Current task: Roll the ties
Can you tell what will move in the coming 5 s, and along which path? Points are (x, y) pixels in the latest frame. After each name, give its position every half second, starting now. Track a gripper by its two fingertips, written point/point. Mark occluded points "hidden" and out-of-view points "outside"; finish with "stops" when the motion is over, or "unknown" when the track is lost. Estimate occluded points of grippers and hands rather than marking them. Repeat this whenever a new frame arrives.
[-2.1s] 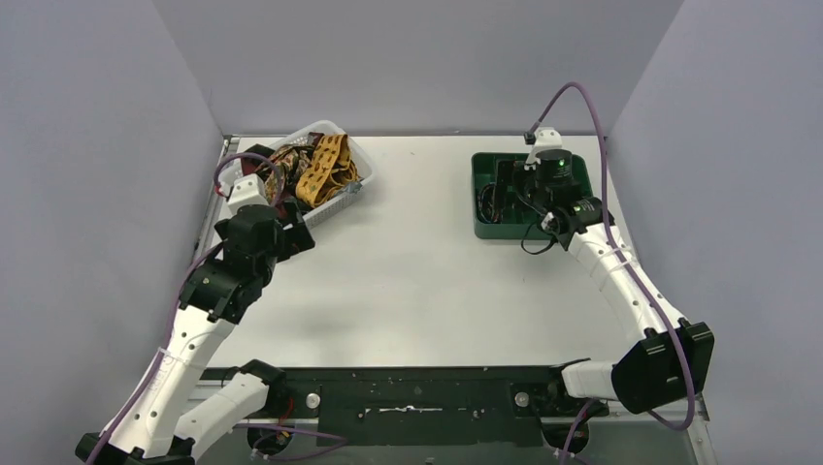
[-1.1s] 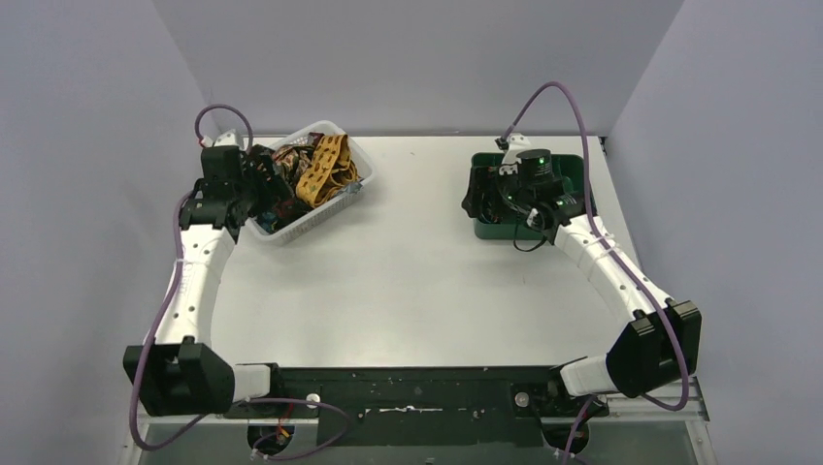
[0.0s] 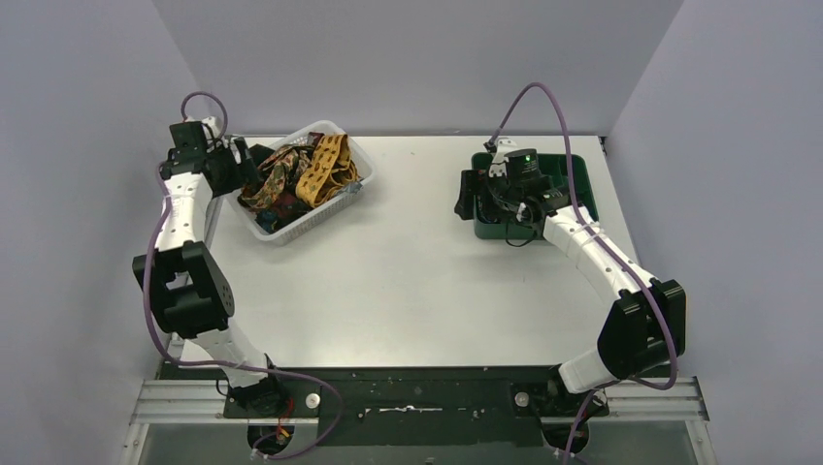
floral patterned tie: (274, 177) (272, 175) (329, 217) (397, 266) (417, 300) (413, 297) (414, 296) (434, 294) (451, 295) (458, 297) (456, 300)
robot's left gripper: (232, 189)/(260, 178) (245, 186)/(247, 185) (282, 161)/(284, 160) (406, 244)/(407, 244) (414, 286)/(439, 295) (340, 275)/(369, 268) (340, 287)/(367, 279) (345, 287)/(372, 278) (361, 274)/(385, 270) (366, 282)/(383, 283) (372, 287)/(374, 287)
robot's right gripper: (456, 210)/(491, 205) (456, 210)/(491, 206) (451, 213)/(485, 210) (447, 210)/(481, 210) (455, 231)/(489, 230) (411, 284)/(436, 271) (392, 296)/(399, 291) (431, 272)/(434, 271) (477, 263)/(480, 264) (487, 266)/(509, 270) (453, 275)/(481, 272)

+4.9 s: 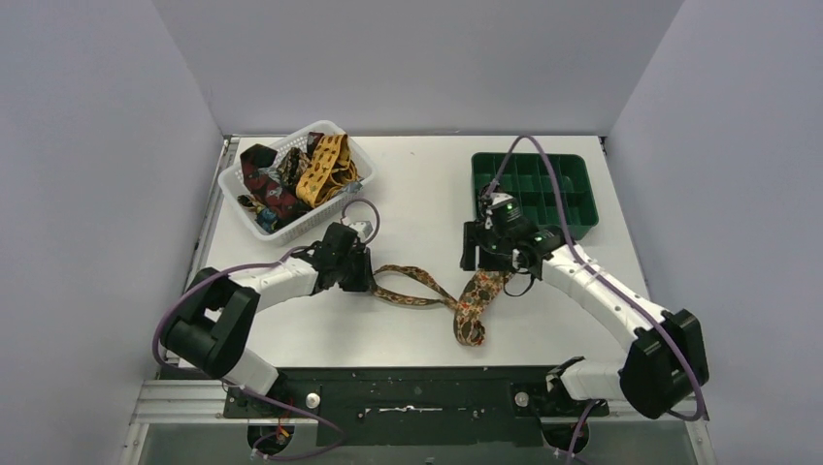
floral patterned tie: (458, 299) (446, 304) (437, 309) (435, 310) (436, 305) (454, 294) (458, 304) (457, 306) (457, 306) (461, 304) (473, 304)
robot's left gripper: (374, 287)/(376, 287) (353, 299)/(355, 299) (342, 305)/(344, 305) (342, 309)/(344, 308) (342, 309)/(344, 308) (342, 302)/(344, 302) (342, 303)/(343, 302) (330, 310)/(345, 304) (326, 310)/(344, 303) (323, 307)/(346, 298) (327, 303)/(349, 293)
robot's right gripper: (463, 265)/(490, 265) (441, 285)/(472, 279) (426, 291)/(458, 284) (439, 301)/(463, 296) (454, 289)/(457, 289) (497, 261)/(515, 268) (499, 269)/(535, 284) (491, 287)/(519, 285) (505, 278)/(509, 278) (504, 268)/(507, 268) (540, 284)/(542, 286)

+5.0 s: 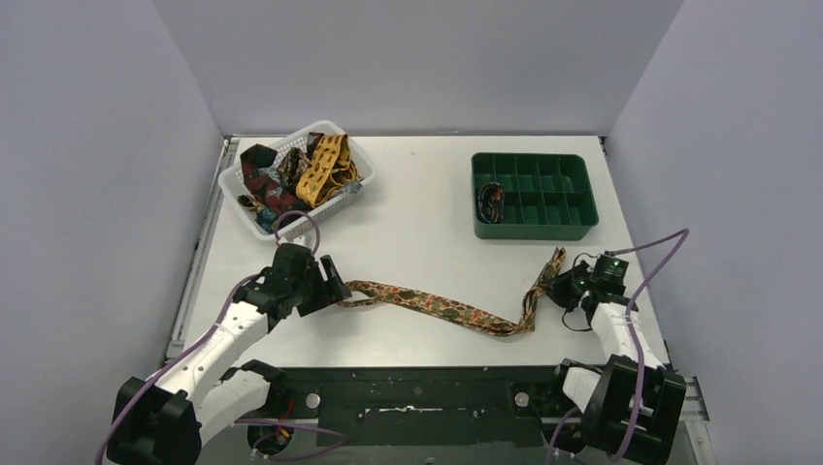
floral patterned tie: (472, 306) (485, 283) (479, 286) (486, 294) (494, 294) (497, 294) (499, 294) (501, 294) (475, 298) (482, 298) (482, 298)
robot's left gripper: (327, 303)/(349, 294) (327, 299)/(351, 287) (331, 301)/(354, 290) (334, 303)/(356, 292) (334, 302)/(356, 290) (315, 293)/(336, 278) (318, 298)/(339, 282) (318, 298)/(338, 282) (318, 298)/(338, 282) (319, 304)/(339, 287) (319, 306)/(341, 293)
robot's right gripper: (540, 284)/(541, 286) (541, 231)/(541, 233) (555, 258)/(555, 260) (588, 265)/(601, 298) (529, 223)/(552, 241) (391, 307)/(402, 274) (372, 308)/(372, 274) (375, 306)/(374, 302) (349, 306)/(349, 303) (365, 274)/(373, 267) (395, 265)/(419, 245)

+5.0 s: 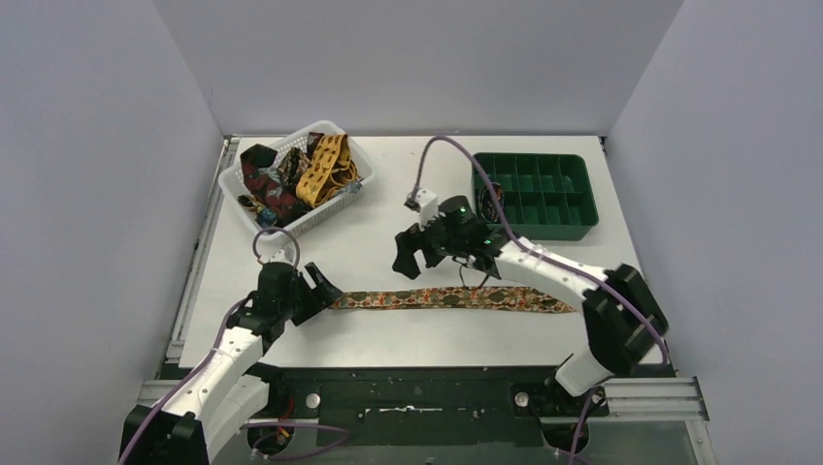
floral patterned tie: (482, 298) (482, 298) (482, 298) (479, 297) (470, 296) (461, 295) stops
robot's left gripper: (319, 306)/(341, 293) (325, 300)/(342, 293) (329, 302)/(342, 298) (335, 286)/(337, 285) (315, 293)/(317, 292) stops
robot's right gripper: (394, 266)/(419, 245) (426, 244)/(459, 236) (427, 249)/(456, 242) (397, 275)/(417, 262) (456, 248)/(488, 251) (529, 272)/(553, 291) (549, 268)/(569, 293) (558, 250)/(581, 275) (565, 253)/(579, 273) (574, 249)/(587, 267) (558, 270)/(567, 282)

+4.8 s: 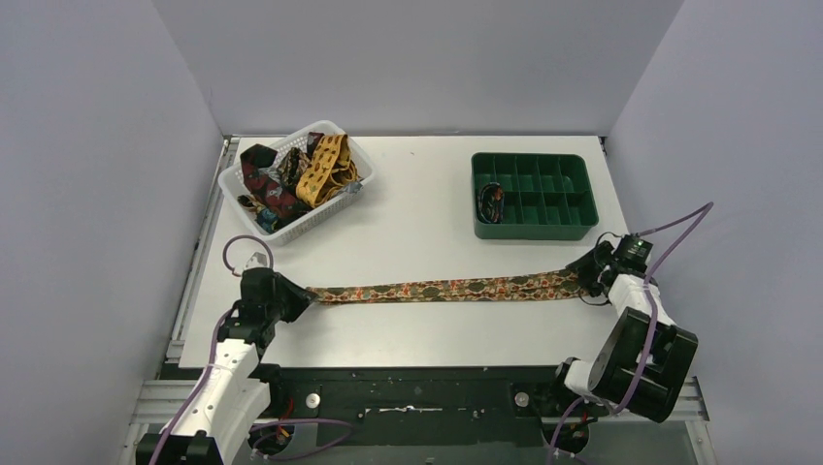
robot's left gripper: (314, 295)/(315, 294) (314, 296)/(316, 294) (314, 296)/(315, 294) (313, 296)/(315, 294) (313, 296)/(315, 294) (316, 295)/(317, 293) (314, 300)/(320, 294) (290, 294)/(305, 279) (293, 299)/(309, 280) (302, 308)/(316, 291) (313, 306)/(322, 294)
robot's right gripper: (568, 267)/(576, 279) (557, 270)/(561, 275) (568, 255)/(571, 258) (533, 265)/(537, 268) (557, 274)/(560, 277) (576, 279)/(577, 281) (565, 240)/(578, 251) (418, 245)/(431, 236) (349, 295)/(353, 291) (337, 295)/(339, 293) (337, 298)/(339, 296)

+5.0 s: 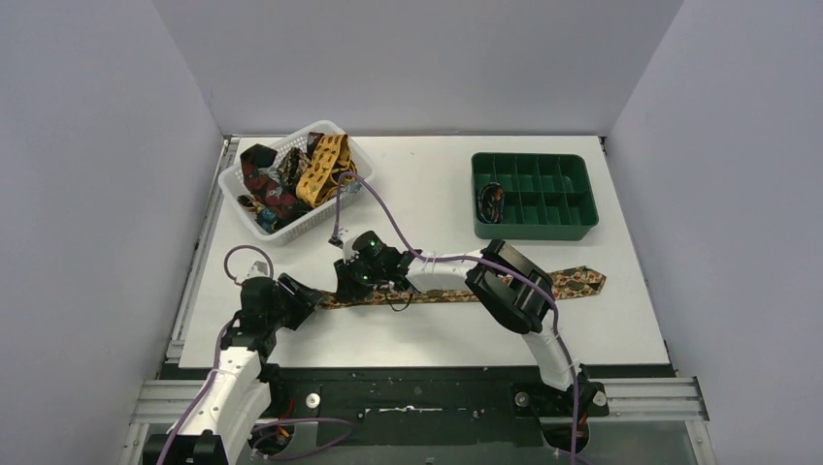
floral patterned tie: (464, 292) (464, 292) (462, 293) (462, 292) (465, 292) (469, 290) (475, 290) stops
robot's left gripper: (312, 306)/(322, 294) (317, 300)/(320, 298) (313, 293)/(314, 292) (318, 286)/(319, 286) (320, 287)/(322, 286) (331, 287)/(334, 287) (350, 287)/(352, 286) (363, 285)/(365, 285) (371, 284)/(381, 284) (373, 272)/(388, 272) (338, 288)/(353, 281)
robot's right gripper: (337, 298)/(339, 296) (332, 289)/(337, 285) (358, 294)/(361, 291) (361, 293)/(365, 291) (356, 293)/(360, 291) (384, 262)/(392, 260) (403, 242)/(420, 240) (407, 244)/(425, 242) (408, 249)/(427, 247) (402, 250)/(421, 249) (369, 285)/(390, 274)

